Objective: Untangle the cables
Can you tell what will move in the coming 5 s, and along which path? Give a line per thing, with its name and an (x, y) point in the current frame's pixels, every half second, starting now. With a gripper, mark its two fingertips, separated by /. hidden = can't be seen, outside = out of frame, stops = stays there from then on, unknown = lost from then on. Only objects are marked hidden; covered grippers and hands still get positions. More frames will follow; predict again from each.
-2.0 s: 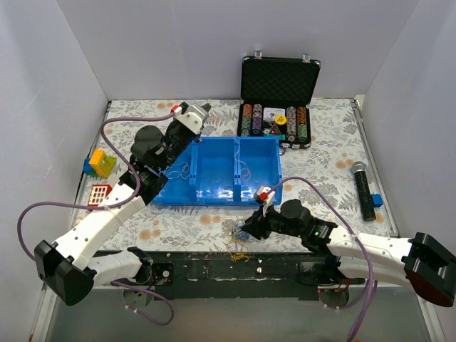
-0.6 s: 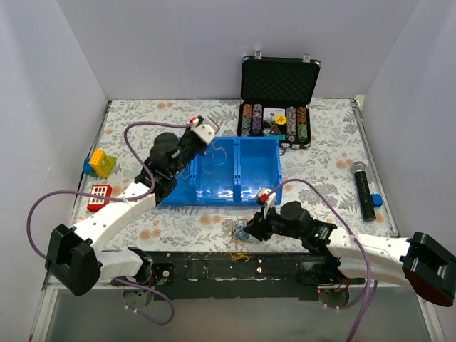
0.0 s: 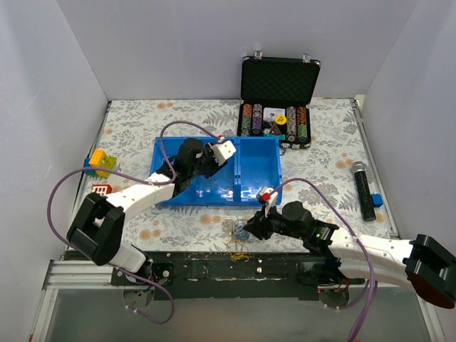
orange cable: (236, 229) (236, 229) (239, 229) (240, 229) (240, 227) (238, 224) (241, 216) (243, 208) (250, 185) (248, 161) (245, 158)
white cable: (239, 229) (239, 229) (241, 230) (241, 230) (241, 229) (239, 227) (241, 223) (243, 219) (241, 232) (242, 230) (242, 216)
blue cable: (240, 230) (240, 230) (241, 232) (241, 232) (241, 231) (240, 229) (241, 225) (243, 221) (239, 235) (240, 231) (241, 215)
blue cable: (241, 232) (241, 232) (242, 233) (242, 233) (242, 232) (241, 230) (242, 226) (243, 223) (239, 237) (239, 233) (240, 217)
yellow cable: (239, 254) (239, 254) (239, 254) (239, 254) (239, 254) (239, 254) (239, 244) (239, 233) (240, 228) (243, 228) (246, 226)
robot's left gripper: (216, 156)/(221, 164) (215, 144)/(227, 170) (233, 217)/(233, 226) (235, 218)/(236, 226) (236, 218)/(237, 221) (239, 209)/(240, 211) (243, 201)/(243, 202) (245, 192)/(245, 194) (251, 180)/(251, 182) (253, 131)/(254, 133) (251, 142)/(251, 144)
robot's right gripper: (243, 227)/(247, 222) (244, 224)/(248, 219) (247, 222)/(251, 217) (248, 222)/(252, 217) (248, 223)/(253, 218) (248, 222)/(253, 216) (241, 210)/(252, 197) (239, 209)/(250, 196) (232, 209)/(239, 201) (241, 225)/(245, 219) (243, 208)/(253, 198)

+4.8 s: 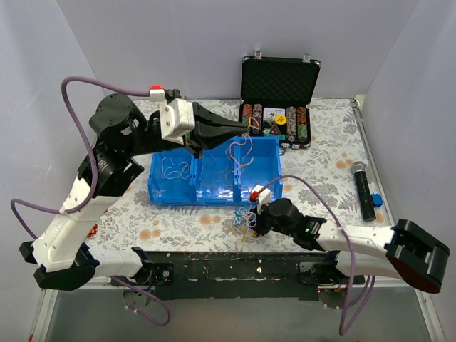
orange cable: (243, 148) (246, 168) (245, 168) (244, 167) (246, 165) (247, 153) (246, 137) (237, 143) (228, 149) (220, 152) (219, 153)
white cable: (244, 219) (239, 212) (237, 219) (234, 225) (240, 219) (243, 226) (248, 233) (250, 236) stops
blue cable: (243, 217) (238, 213) (237, 220) (233, 225) (239, 219) (243, 227) (247, 234) (250, 238) stops
blue cable: (242, 219) (238, 214) (237, 221) (233, 227) (239, 221) (243, 228) (248, 235) (251, 239) stops
yellow cable: (244, 230) (247, 222) (247, 222) (245, 224) (251, 222) (256, 225) (261, 229) (267, 234) (272, 239) (276, 242) (276, 242)
robot's left gripper: (249, 126)/(249, 128) (252, 150)/(252, 152) (250, 153)/(250, 155) (249, 150)/(250, 152) (249, 150)/(250, 152) (251, 135)/(251, 137) (249, 102)/(250, 104) (228, 64)/(229, 67) (231, 123)/(232, 125) (219, 114)/(220, 115) (213, 116)/(214, 117)
robot's right gripper: (244, 223)/(249, 216) (249, 205)/(260, 195) (245, 201)/(258, 186) (237, 202)/(248, 187) (239, 205)/(250, 188) (235, 207)/(240, 198) (238, 227)/(244, 219) (243, 234)/(249, 225) (241, 224)/(247, 215) (243, 221)/(249, 212) (244, 220)/(250, 212)

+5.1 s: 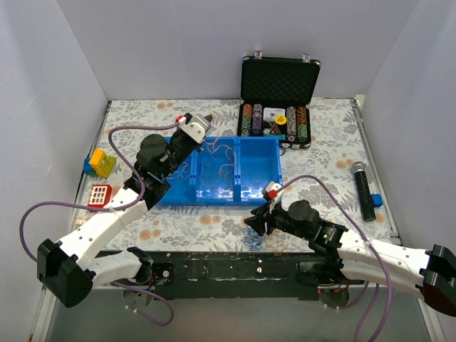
orange cable: (219, 153) (219, 155) (215, 168) stops
white cable: (252, 236) (252, 236) (252, 236) (253, 234) (253, 233) (253, 233) (252, 230) (251, 221) (254, 210) (257, 196) (258, 173)
blue cable: (253, 239) (253, 239) (253, 239) (253, 239) (253, 239) (253, 239) (252, 236) (251, 228) (254, 220) (252, 222) (252, 211)
blue cable: (253, 242) (253, 242) (253, 242) (253, 242) (253, 242) (253, 242) (252, 239) (250, 231) (253, 223) (250, 227) (249, 220)
robot's left gripper: (211, 116)/(212, 117) (212, 130)/(213, 131) (215, 152)/(220, 158) (219, 144)/(232, 167) (245, 217)/(244, 229) (245, 223)/(245, 233) (245, 226)/(245, 227) (253, 203)/(253, 204) (253, 201)/(253, 202) (261, 177)/(261, 179) (259, 140)/(260, 142)
robot's right gripper: (244, 220)/(250, 212) (244, 219)/(251, 211) (244, 218)/(252, 209) (248, 214)/(257, 205) (260, 206)/(269, 200) (263, 209)/(271, 203) (262, 210)/(270, 204) (253, 216)/(265, 205) (243, 205)/(255, 193) (242, 215)/(249, 206) (247, 226)/(253, 219)

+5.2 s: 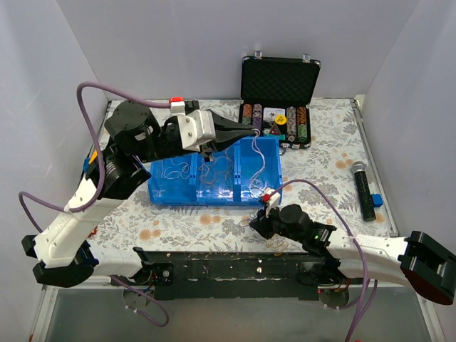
white cable: (257, 165) (255, 169) (253, 172) (252, 174) (253, 173) (254, 169) (256, 165) (255, 165) (257, 165) (257, 157) (243, 135)
blue cable: (254, 207) (251, 207) (247, 207) (244, 203) (245, 202) (246, 207) (247, 212) (246, 206) (250, 209) (252, 198) (252, 218)
blue cable: (251, 217) (247, 217) (244, 217) (240, 213) (241, 211) (243, 216) (246, 222) (243, 214) (250, 219) (251, 213) (253, 230)
robot's left gripper: (255, 128)/(256, 130) (253, 141)/(254, 143) (252, 142)/(252, 144) (253, 144)/(253, 146) (254, 138)/(254, 140) (246, 116)/(247, 118) (251, 132)/(252, 135) (251, 133)/(252, 135) (253, 131)/(253, 133) (252, 126)/(252, 129) (237, 85)/(238, 87)
robot's right gripper: (249, 223)/(250, 222) (247, 216)/(260, 202) (248, 211)/(261, 197) (245, 199)/(253, 190) (246, 198)/(246, 198) (252, 213)/(255, 210) (250, 200)/(262, 186) (244, 201)/(255, 185) (240, 193)/(247, 184) (245, 188)/(245, 188) (251, 220)/(251, 220)

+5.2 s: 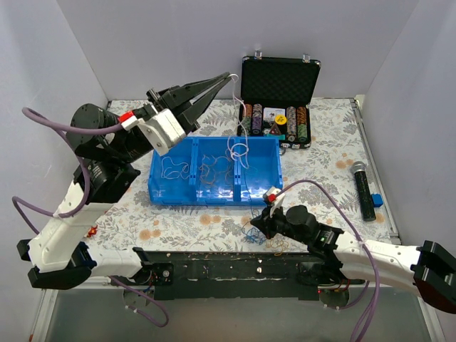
white cable: (239, 128) (223, 59) (207, 89) (205, 137) (185, 153) (185, 158) hidden (178, 167) (177, 170) stops
blue cable: (252, 224) (253, 233) (241, 233) (243, 232) (243, 232) (243, 232) (243, 232) (243, 232) (243, 232) (243, 231) (243, 227)
robot's left gripper: (230, 73)/(232, 75) (186, 18)/(189, 20) (173, 34)/(176, 35) (170, 100)/(171, 101) (167, 135)/(168, 135) (159, 120)/(161, 120) (162, 117)/(163, 117) (162, 129)/(164, 129) (162, 144)/(179, 154) (206, 160)/(215, 187) (233, 201)/(232, 226)

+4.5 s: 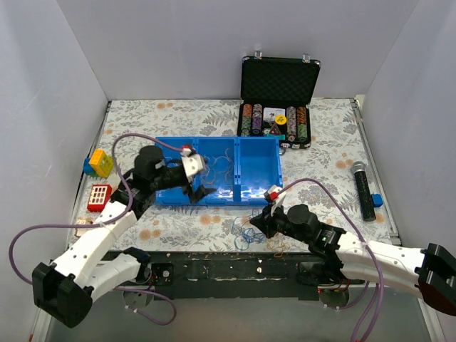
blue cable: (243, 231) (243, 227) (243, 225) (243, 221) (248, 198) (255, 175) (256, 122) (262, 131) (261, 157) (256, 175) (256, 178)
blue cable: (252, 235) (251, 234) (251, 233) (251, 232) (251, 232) (250, 232) (253, 230) (258, 226) (270, 216) (277, 199) (264, 178)
robot's left gripper: (207, 162)/(216, 188) (233, 202)/(232, 226) (238, 204)/(237, 221) (238, 205)/(238, 206) (251, 163)/(252, 164) (254, 140)/(254, 142) (246, 79)/(247, 81) (261, 100)/(262, 102) (262, 124)/(263, 125) (250, 131)/(266, 149) (224, 108)/(249, 124)
robot's right gripper: (250, 220)/(250, 220) (247, 214)/(247, 214) (247, 213)/(247, 213) (245, 207)/(245, 207) (247, 214)/(250, 211) (253, 224)/(255, 222) (255, 227)/(257, 225) (258, 221)/(258, 221) (262, 210)/(262, 210) (264, 190)/(264, 190) (254, 158)/(254, 158)

